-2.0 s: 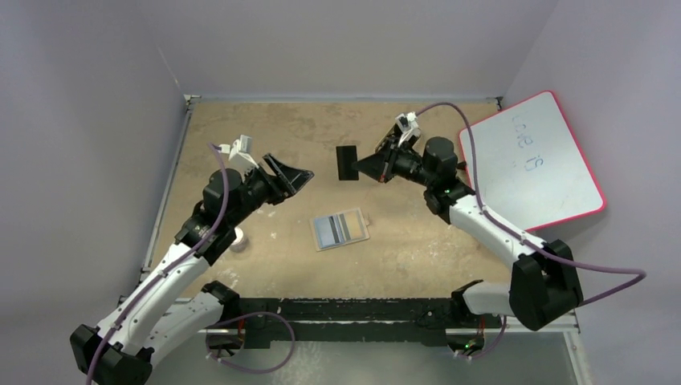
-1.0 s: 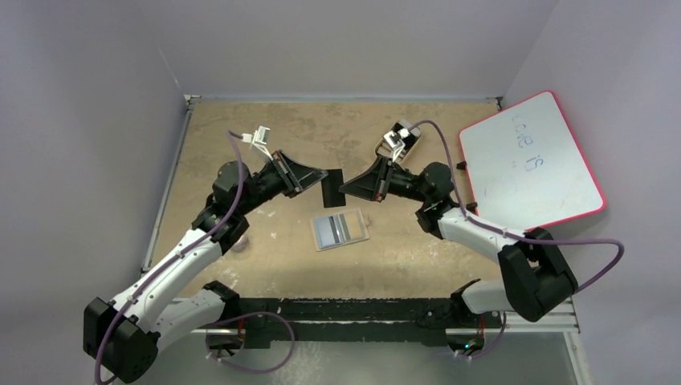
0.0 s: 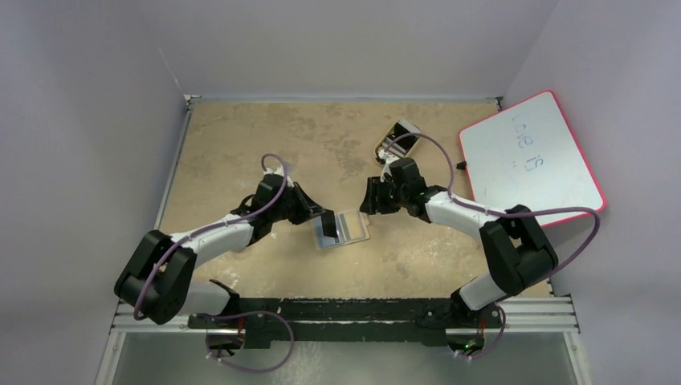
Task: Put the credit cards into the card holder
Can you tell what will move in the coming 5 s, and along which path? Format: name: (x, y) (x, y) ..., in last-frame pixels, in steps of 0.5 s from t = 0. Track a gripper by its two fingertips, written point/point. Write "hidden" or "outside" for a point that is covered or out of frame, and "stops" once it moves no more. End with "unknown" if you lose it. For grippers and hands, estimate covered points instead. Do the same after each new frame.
robot's right gripper: (361, 208)/(372, 207) (363, 214)/(366, 214) (366, 219)/(367, 219) (366, 219)/(367, 219) (366, 218)/(366, 218) (366, 213)/(371, 213) (355, 221)/(360, 220) stops

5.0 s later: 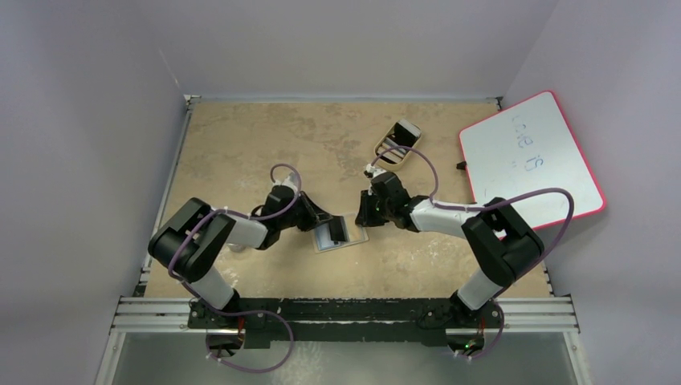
black credit card: (336, 230) (337, 233) (337, 234) (343, 236) (343, 236) (344, 236) (347, 235) (349, 234) stops
robot's left gripper: (332, 217)/(332, 217) (329, 222)/(333, 219) (328, 222)/(329, 221) (335, 223)/(336, 222) (332, 223)/(337, 220) (330, 226)/(337, 221) (340, 226)/(347, 221) (341, 228)/(350, 222) (314, 230)/(325, 224) stops
robot's right gripper: (356, 222)/(358, 221) (355, 222)/(357, 221) (356, 225)/(359, 225) (358, 228)/(361, 228) (360, 229)/(364, 230) (362, 230)/(368, 231) (361, 233)/(366, 233) (361, 233)/(366, 234) (356, 223)/(362, 223) (350, 228)/(352, 228) (349, 231)/(351, 231)

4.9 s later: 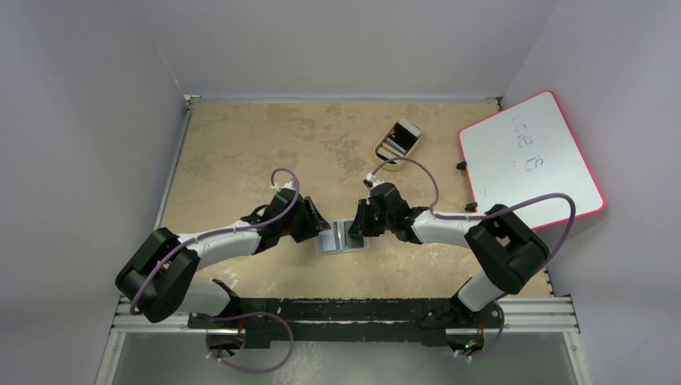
robot's left gripper: (318, 231)/(329, 226) (320, 229)/(331, 223) (329, 230)/(338, 223) (336, 226)/(341, 222) (329, 226)/(334, 224) (311, 217)/(324, 212) (299, 203)/(319, 202) (293, 206)/(314, 207) stops
robot's right gripper: (349, 231)/(351, 231) (349, 230)/(351, 230) (348, 231)/(350, 231) (351, 231)/(353, 231) (364, 216)/(370, 215) (384, 151)/(396, 149) (401, 131)/(415, 126) (403, 135)/(416, 127) (410, 132)/(419, 126) (413, 130)/(418, 127) (414, 128)/(417, 125)

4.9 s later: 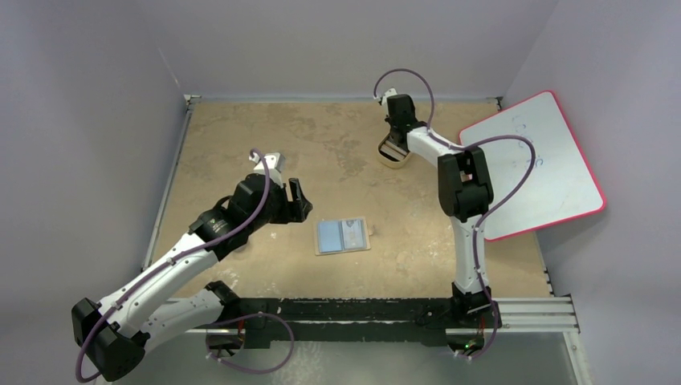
black credit card: hidden hidden hidden hidden hidden (353, 187) (342, 208) (345, 224) (346, 228) stops
robot's left gripper: (289, 205)/(311, 205) (289, 205)/(311, 205) (287, 204)/(309, 205) (285, 206)/(307, 206) (288, 208)/(307, 207) (310, 223)/(311, 223) (316, 234)/(317, 234) stops
robot's right gripper: (413, 128)/(417, 125) (414, 128)/(417, 126) (415, 126)/(417, 125) (413, 124)/(413, 124) (403, 129)/(403, 129) (357, 187)/(357, 187) (345, 209)/(345, 209) (348, 224)/(348, 224) (350, 229)/(350, 229) stops

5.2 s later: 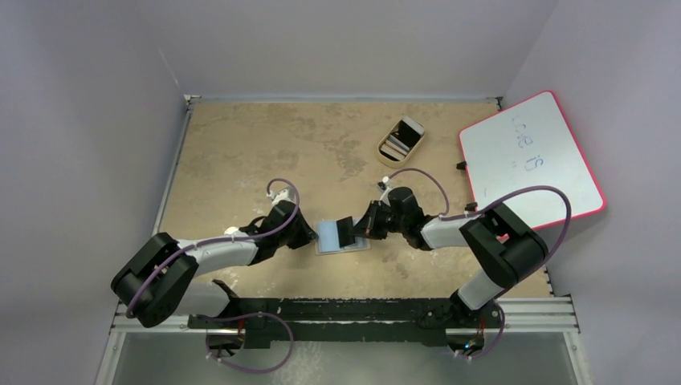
black credit card: (346, 232) (345, 232) (343, 232) (341, 234) (338, 234) (337, 234) (332, 235) stops
robot's left gripper: (316, 236)/(317, 235) (316, 236)/(317, 236) (316, 236)/(317, 236) (316, 236)/(316, 236) (316, 236)/(317, 236) (316, 236)/(317, 236) (316, 236)/(317, 236) (317, 236)/(317, 236) (303, 224)/(318, 219) (299, 211)/(321, 213) (298, 218)/(319, 221)
robot's right gripper: (349, 232)/(349, 232) (348, 232)/(348, 232) (345, 233)/(345, 233) (344, 235)/(344, 235) (346, 229)/(351, 230) (341, 227)/(347, 227) (334, 230)/(339, 230) (332, 231)/(337, 231) (343, 186)/(351, 184) (389, 135)/(401, 132) (407, 125)/(420, 119)

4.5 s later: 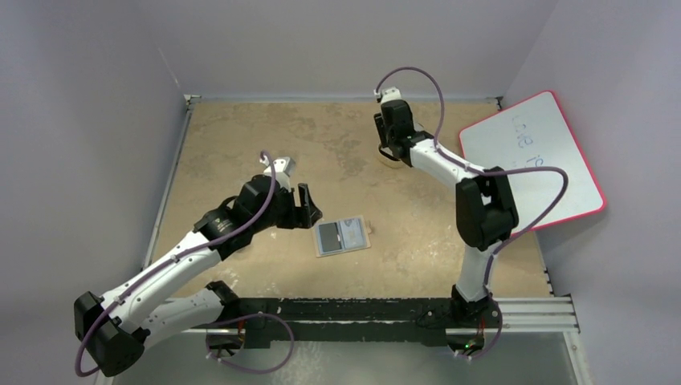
black credit card: hidden hidden hidden hidden hidden hidden hidden hidden (362, 167) (355, 183) (346, 195)
robot's left gripper: (299, 212)/(321, 213) (298, 218)/(319, 221) (297, 218)/(319, 222) (296, 218)/(318, 221) (296, 218)/(318, 221) (296, 218)/(318, 220) (295, 217)/(317, 219) (297, 216)/(317, 212) (320, 190)/(334, 185) (338, 189)/(348, 186) (343, 184)/(344, 184)
robot's right gripper: (390, 134)/(403, 130) (407, 125)/(420, 119) (409, 125)/(420, 118) (411, 125)/(420, 119) (414, 123)/(416, 122) (414, 122)/(414, 122) (413, 109)/(413, 109) (390, 133)/(390, 133) (367, 167)/(367, 167) (364, 176)/(364, 176) (360, 181)/(360, 181)

